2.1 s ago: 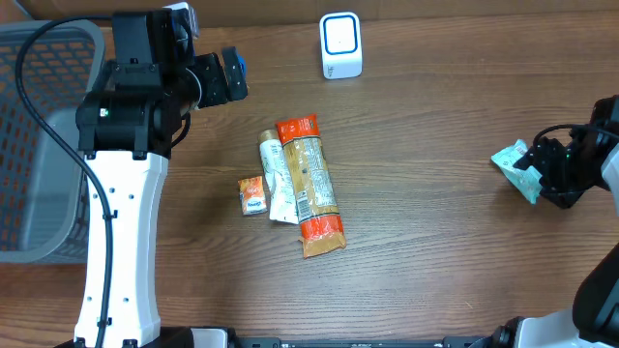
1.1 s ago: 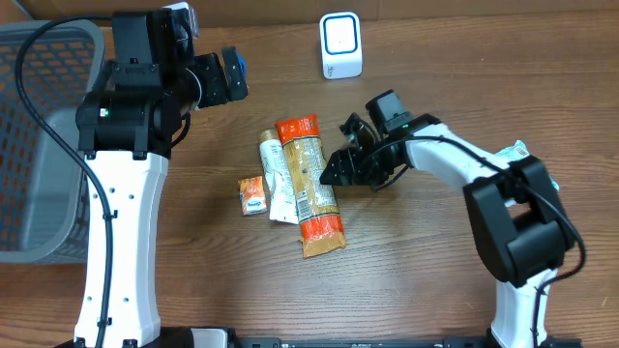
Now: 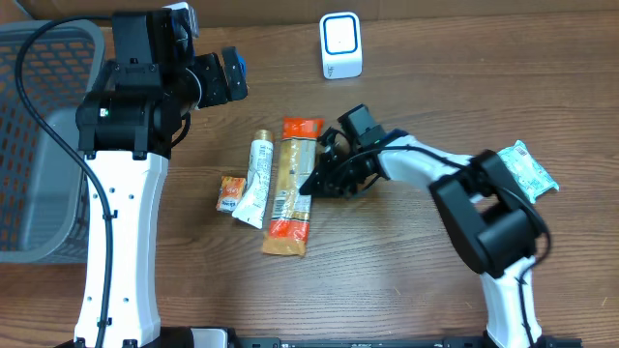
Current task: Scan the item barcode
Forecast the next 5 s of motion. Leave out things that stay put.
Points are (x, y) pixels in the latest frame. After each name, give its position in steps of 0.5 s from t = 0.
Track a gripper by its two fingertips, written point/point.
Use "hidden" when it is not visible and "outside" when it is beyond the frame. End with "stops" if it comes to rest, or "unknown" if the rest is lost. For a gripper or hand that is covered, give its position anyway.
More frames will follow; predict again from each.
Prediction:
spaghetti pack with orange ends: (294, 187) (339, 180) (337, 182) (323, 183) (323, 190) (346, 195) (340, 193) (332, 185) (324, 178) (321, 176) (355, 105)
robot's right gripper: (305, 192)/(305, 192) (353, 190)/(353, 190) (337, 185)/(360, 190) (319, 174)/(339, 183) (324, 193)/(325, 194) (365, 186)/(366, 186) (326, 200)/(349, 194) (316, 191)/(343, 189) (316, 177)/(330, 177) (323, 173)/(325, 173) (358, 97)/(361, 97)

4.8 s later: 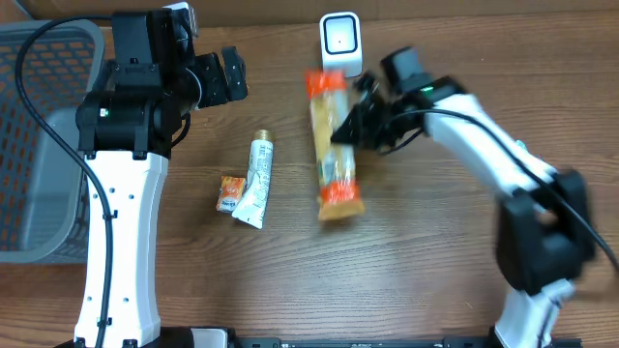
spaghetti pack with orange ends: (334, 144) (380, 60) (401, 29) (368, 32) (335, 36) (335, 40) (386, 46) (428, 68) (457, 111) (486, 155) (503, 181)
teal wipes packet: (524, 171) (524, 171) (524, 171) (524, 171) (524, 171) (524, 171) hidden hidden hidden hidden (537, 172)
robot's right gripper: (336, 138)/(338, 138) (384, 65)/(387, 66) (405, 28)/(408, 29) (361, 4)/(364, 3) (338, 20)/(340, 18) (327, 40)/(328, 38) (342, 28)/(344, 26) (429, 79)/(432, 78) (478, 152)/(482, 151) (486, 159)/(536, 163) (372, 91)/(402, 93)

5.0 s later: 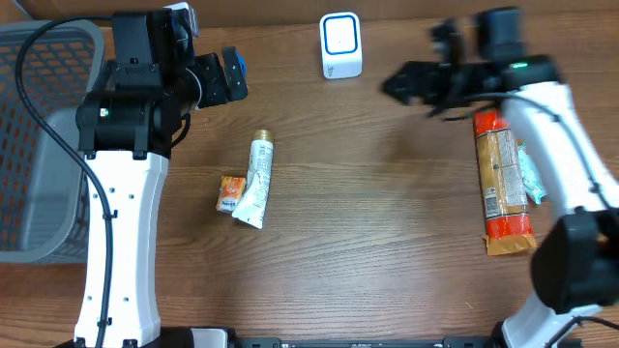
white tube with gold cap: (255, 180) (255, 180) (258, 182) (287, 180) (316, 179) (333, 178) (331, 181) (333, 182) (351, 181) (361, 177) (352, 181)
robot's right gripper: (372, 91)/(402, 93) (269, 153)/(297, 154) (259, 187)/(269, 187) (316, 187)/(320, 187) (331, 189)/(351, 182) (363, 131)/(395, 135) (344, 184)/(366, 191) (328, 202)/(345, 209) (345, 208)/(345, 208) (373, 198)/(373, 197) (337, 221)/(371, 203)

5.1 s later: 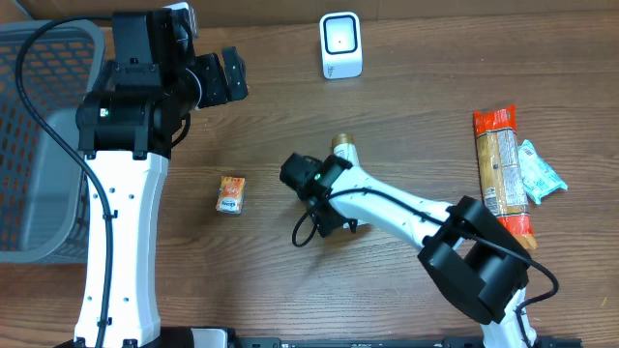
white tube with gold cap: (350, 182) (346, 183) (346, 183) (346, 186) (353, 133) (362, 90) (357, 51) (356, 20) (356, 29) (355, 48) (355, 68)
robot's right gripper: (334, 220)/(371, 201) (335, 167)/(379, 161) (335, 204)/(363, 200) (345, 203)/(348, 202) (346, 145)/(348, 145) (352, 118)/(353, 118) (346, 87)/(349, 87) (365, 58)/(368, 57) (372, 48)/(374, 47) (381, 55)/(383, 53) (380, 92)/(382, 90)

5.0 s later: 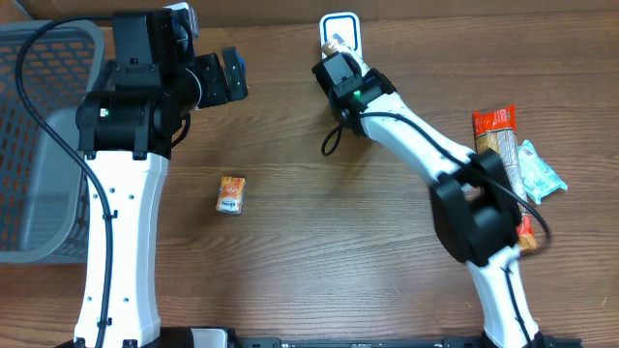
white tube with gold cap: (355, 68) (400, 111) (444, 154) (480, 189) stops
small orange tissue pack: (230, 194) (230, 194) (230, 194) (230, 194) (230, 194) (230, 194) (230, 194) (229, 192) (248, 183) (300, 160) (340, 91)
robot's right gripper: (380, 92)/(382, 90) (445, 140)/(449, 140) (467, 205)/(485, 206) (449, 138)/(493, 147) (284, 117)/(317, 114) (231, 183)/(256, 181) (232, 201)/(248, 200) (229, 202)/(243, 200) (260, 191)/(260, 191) (306, 177)/(306, 177) (359, 102)/(359, 102)

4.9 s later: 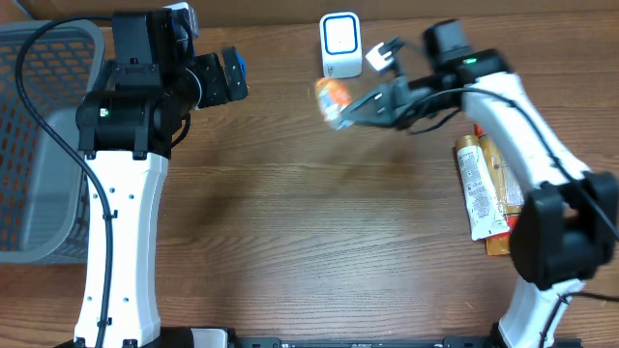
small orange tissue pack: (334, 102) (366, 45) hidden hidden hidden hidden hidden hidden (478, 148) (498, 157) (501, 163)
robot's right gripper: (347, 115)/(347, 115) (371, 63)/(371, 63) (358, 21)/(358, 21) outside (356, 14)/(356, 14) (361, 21)/(361, 21) (360, 24)/(360, 23) (355, 34)/(356, 34) (476, 126)/(476, 126) (493, 160)/(526, 159) (490, 76)/(544, 72)

